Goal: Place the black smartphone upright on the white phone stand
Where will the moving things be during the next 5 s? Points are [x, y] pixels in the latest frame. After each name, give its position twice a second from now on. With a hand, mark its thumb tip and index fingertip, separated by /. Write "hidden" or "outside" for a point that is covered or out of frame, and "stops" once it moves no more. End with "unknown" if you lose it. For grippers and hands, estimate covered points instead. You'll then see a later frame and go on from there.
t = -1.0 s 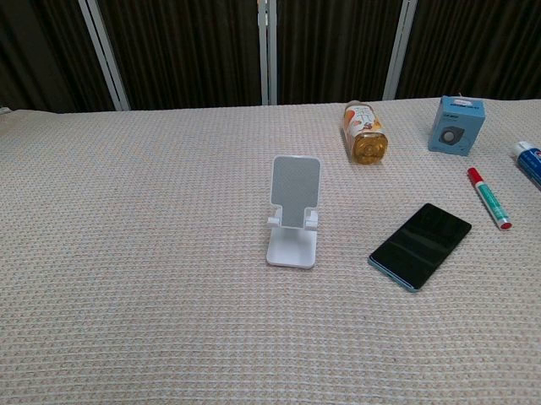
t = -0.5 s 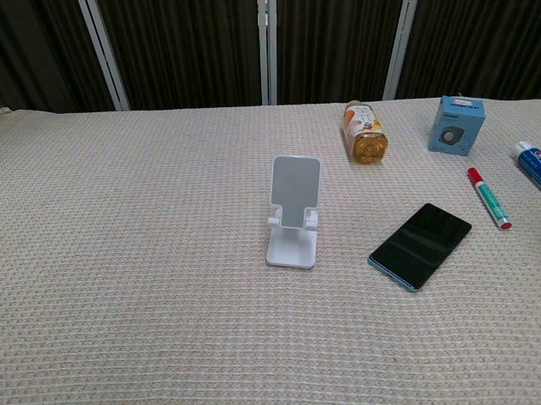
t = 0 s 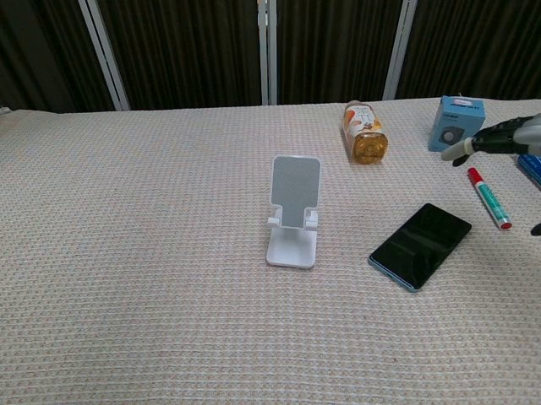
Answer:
black smartphone: [420, 246] [420, 246] [425, 241] [419, 205] [390, 132] [336, 116] [301, 139] [303, 154] [303, 161] [296, 162] [295, 163]
silver robot hand: [533, 232]/[443, 156] [474, 264]/[391, 214] [458, 267]/[385, 228] [441, 227]/[378, 198] [417, 155]/[343, 135] [361, 146]/[286, 136] [323, 175]/[251, 168] [326, 190]/[256, 185] [327, 195]/[255, 189] [328, 196]/[243, 186] [333, 188]/[240, 179]

